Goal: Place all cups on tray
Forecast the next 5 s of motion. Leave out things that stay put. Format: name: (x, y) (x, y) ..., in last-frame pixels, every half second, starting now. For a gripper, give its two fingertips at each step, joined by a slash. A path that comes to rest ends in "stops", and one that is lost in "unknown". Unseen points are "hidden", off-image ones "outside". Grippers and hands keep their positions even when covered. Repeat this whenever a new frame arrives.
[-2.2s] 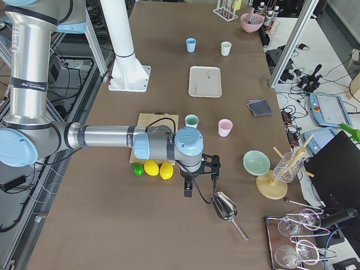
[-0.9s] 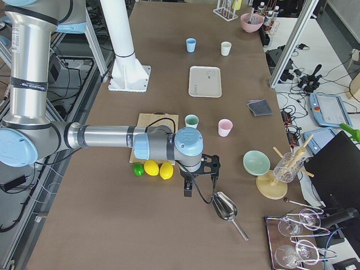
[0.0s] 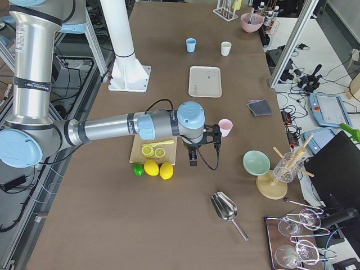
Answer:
green cup: hidden hidden (192, 123) (192, 123) (192, 122) (192, 120) (194, 107) (196, 93) (199, 82) (199, 82) hidden
robot's left gripper: outside outside outside outside outside (201, 3)/(201, 6) (195, 17)/(196, 21) (193, 31)/(193, 35) (191, 37)/(192, 41) (190, 39)/(190, 43) (188, 42)/(189, 42)
robot's right gripper: (193, 144)/(194, 163) (193, 123)/(192, 140) (189, 119)/(187, 132) (193, 120)/(192, 131) (192, 122)/(190, 132) (191, 123)/(191, 125) (198, 97)/(198, 98) (199, 85)/(199, 86) (198, 83)/(198, 84) (200, 79)/(199, 83) (205, 74)/(202, 85)

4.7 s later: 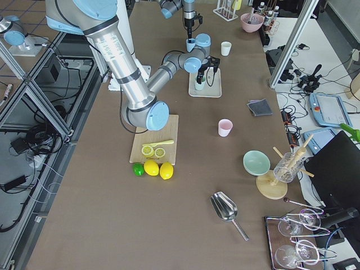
pink cup: (225, 128) (225, 128) (225, 128) (225, 128) (225, 128) (225, 128) (225, 114) (224, 98) (220, 92) (217, 87) (213, 82)
blue cup: (191, 45) (195, 49) (198, 53) (199, 60) (200, 68) stops
robot's left gripper: (189, 41)/(189, 43) (189, 42)/(189, 42) (197, 48)/(197, 48) (199, 59)/(199, 59) (197, 63)/(197, 64) (199, 57)/(199, 63) (208, 42)/(207, 48) (218, 32)/(217, 38) (225, 33)/(224, 38) (227, 35)/(227, 40) (225, 39)/(225, 44)
robot's right gripper: (202, 76)/(200, 83) (208, 78)/(205, 90) (215, 96)/(213, 109) (224, 118)/(222, 131) (226, 124)/(225, 137) (222, 126)/(220, 137) (221, 125)/(221, 126) (221, 99)/(221, 99) (210, 81)/(210, 82) (211, 79)/(210, 81) (219, 69)/(216, 78)

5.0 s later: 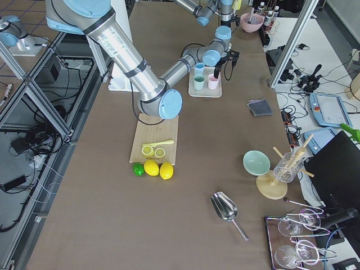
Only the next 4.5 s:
robot's left gripper: (225, 39)/(224, 44) (224, 45)/(224, 45) (224, 50)/(224, 50) (216, 61)/(216, 61) (211, 57)/(211, 60) (213, 24)/(212, 31) (212, 2)/(209, 8) outside outside outside
robot's right gripper: (219, 68)/(216, 78) (225, 69)/(221, 80) (225, 80)/(223, 92) (227, 93)/(226, 106) (229, 96)/(227, 108) (229, 104)/(228, 118) (226, 125)/(228, 142) (218, 147)/(222, 166) (216, 153)/(220, 172) (213, 154)/(217, 173)

